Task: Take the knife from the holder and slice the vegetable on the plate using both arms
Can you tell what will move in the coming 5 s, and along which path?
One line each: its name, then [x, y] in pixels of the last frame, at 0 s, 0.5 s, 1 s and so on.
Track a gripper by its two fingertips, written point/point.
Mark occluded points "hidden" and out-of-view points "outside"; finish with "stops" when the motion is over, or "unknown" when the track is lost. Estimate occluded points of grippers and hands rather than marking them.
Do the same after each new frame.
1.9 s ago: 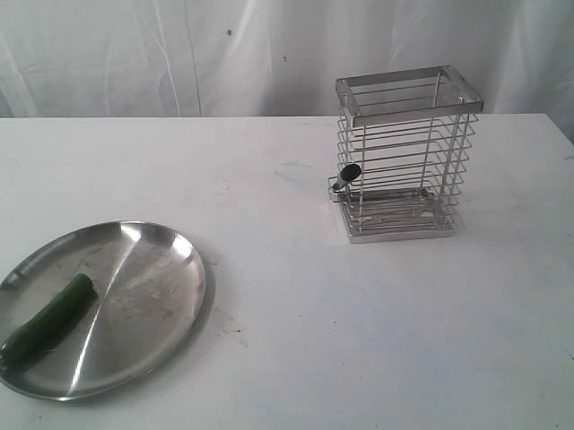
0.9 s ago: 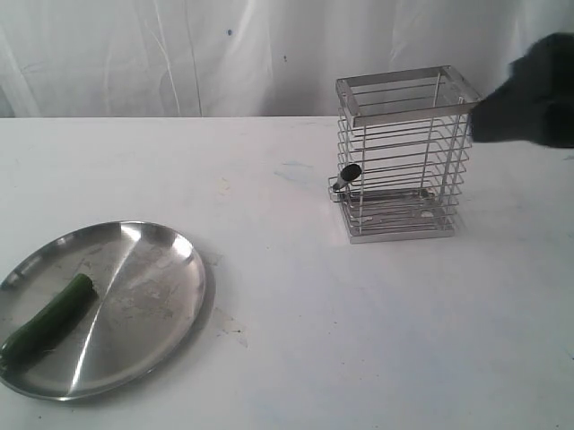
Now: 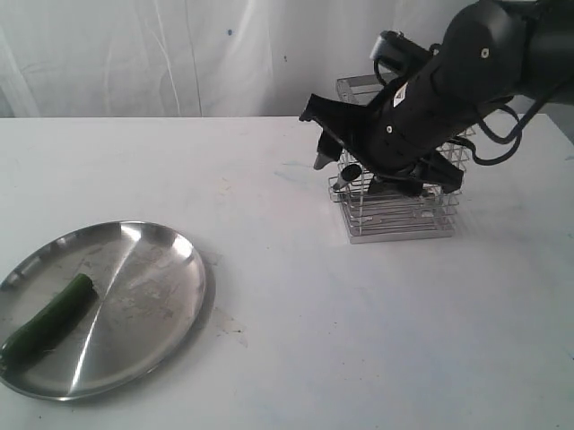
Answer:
black knife: [345, 178] [343, 179] [330, 174] [327, 152] [348, 121] [270, 145] [166, 182] [160, 204] [154, 212] [150, 195] [144, 153]
wire knife holder: [404, 155] [396, 153] [364, 147] [346, 143] stops
robot's right gripper: [317, 166]/[366, 192] [331, 178]/[353, 189] [330, 153]/[346, 157] [331, 132]/[348, 133] [358, 98]/[377, 96] [341, 60]/[363, 59] [187, 179]/[209, 166] [176, 202]/[197, 190] [164, 212]/[185, 198] [168, 200]/[189, 185] [168, 153]/[192, 139]

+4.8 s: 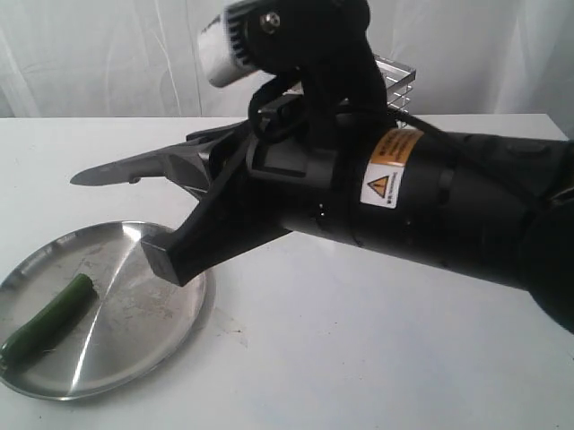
black knife: [148, 166] [139, 134] [117, 128] [94, 121] [81, 138] [77, 151] [81, 162] [106, 171] [146, 179] [151, 205] [133, 244]
robot's left gripper: outside outside [25, 196]/[29, 196] [70, 165]/[74, 165] [81, 160]/[85, 160] [81, 142]/[84, 142] [81, 149]/[85, 149] [75, 144]/[79, 144] [64, 165]/[68, 165] outside outside
robot's right gripper: [167, 165]/[191, 151] [162, 133]/[187, 120] [121, 56]/[151, 45] [107, 96]/[137, 84] [105, 137]/[132, 124] [126, 193]/[150, 179] [140, 221]/[163, 205] [137, 230]/[160, 214] [198, 177]/[219, 168] [180, 317]/[197, 299] [152, 326]/[166, 306]

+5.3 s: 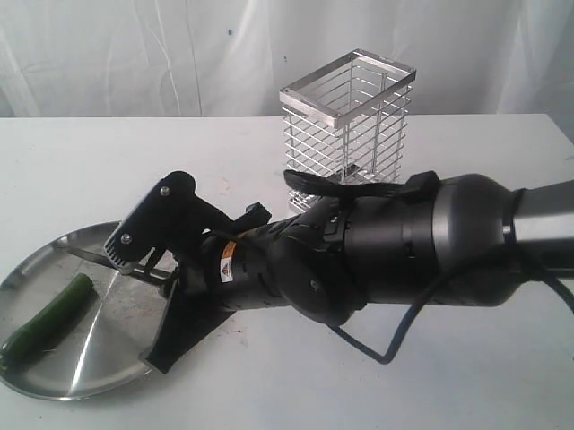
black knife: [123, 267] [108, 282] [103, 286] [109, 287] stops
robot's left gripper: outside [31, 201]/[35, 201] [34, 202]/[38, 203] [34, 202]/[38, 203] [27, 222]/[31, 222] [40, 241]/[43, 240] [49, 264]/[53, 263] [57, 262]/[60, 261] [64, 266]/[68, 265] [64, 247]/[67, 246] [71, 262]/[74, 261]
robot's right gripper: [167, 300]/[180, 283] [158, 316]/[171, 299] [151, 318]/[164, 301] [158, 320]/[171, 304] [160, 320]/[172, 304] [161, 322]/[173, 306] [162, 324]/[174, 308] stops

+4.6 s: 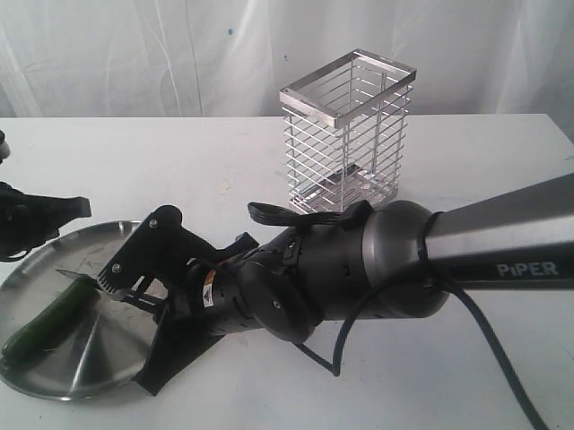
black knife: [111, 288] [112, 288] [110, 290] [111, 295] [112, 297] stops
robot's left gripper: [60, 232]/[64, 230] [75, 265]/[78, 264] [69, 242]/[72, 241] [86, 222]/[89, 221] [70, 249]/[73, 248] [60, 291]/[64, 290] [80, 272]/[83, 270] [97, 269]/[101, 268] [121, 282]/[125, 281] [99, 264]/[102, 264] [104, 252]/[108, 252]
robot's right gripper: [163, 326]/[176, 310] [164, 328]/[177, 311] [165, 330]/[178, 313] [166, 330]/[178, 313] [171, 342]/[183, 326] stops

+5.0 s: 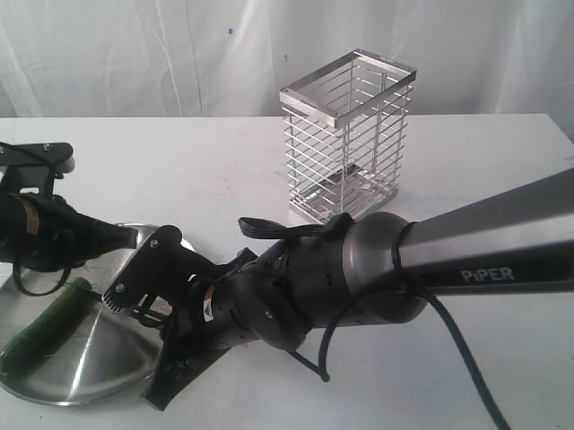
black knife: [111, 300] [112, 300] [114, 300] [111, 297] [107, 292] [107, 300] [112, 314] [113, 317] [113, 317] [109, 315] [117, 322]
round steel plate: [98, 314] [101, 312] [103, 309] [104, 308] [104, 307] [103, 311] [105, 322] [106, 324] [106, 324] [105, 326] [103, 328]
green cucumber: [46, 327] [48, 327] [51, 326] [50, 325] [49, 324] [50, 329] [56, 343] [57, 347] [57, 347] [55, 348] [57, 351]
robot's left gripper: [104, 252]/[108, 252] [108, 290]/[111, 289] [109, 265]/[112, 264] [116, 291]/[119, 291] [73, 266]/[77, 266] [59, 324]/[63, 324] [49, 306]/[53, 306] [57, 278]/[61, 277] [65, 286]/[69, 286] [79, 290]/[82, 289] [43, 250]/[47, 249]
robot's right gripper: [172, 344]/[183, 327] [173, 345]/[185, 328] [175, 344]/[187, 328] [178, 348]/[189, 332] [160, 325]/[172, 309] [166, 345]/[178, 329] [188, 370]/[199, 353] [189, 371]/[200, 354] [189, 372]/[200, 355] [181, 362]/[192, 345] [197, 374]/[206, 356]

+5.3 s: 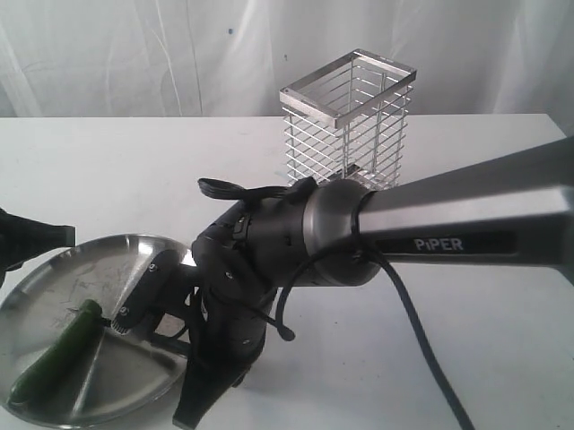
black knife: [121, 326] [143, 283] [123, 301] [103, 318] [95, 325] [95, 325] [98, 322] stops
small cucumber slice: [91, 307] [117, 288] hidden hidden hidden hidden hidden hidden hidden hidden hidden
robot's left gripper: [40, 247]/[44, 246] [38, 246]/[42, 245] [26, 240]/[30, 239] [24, 243]/[28, 242] [23, 244]/[27, 243] [22, 246]/[26, 245] [20, 248]/[24, 247] [20, 249]/[24, 248] [6, 250]/[10, 249] [35, 291]/[39, 291] [65, 269]/[69, 269]
robot's right gripper: [216, 381]/[225, 362] [236, 337]/[245, 319] [205, 370]/[215, 350] [198, 377]/[208, 357] [193, 375]/[203, 355] [196, 380]/[205, 360] [198, 367]/[207, 347] stops

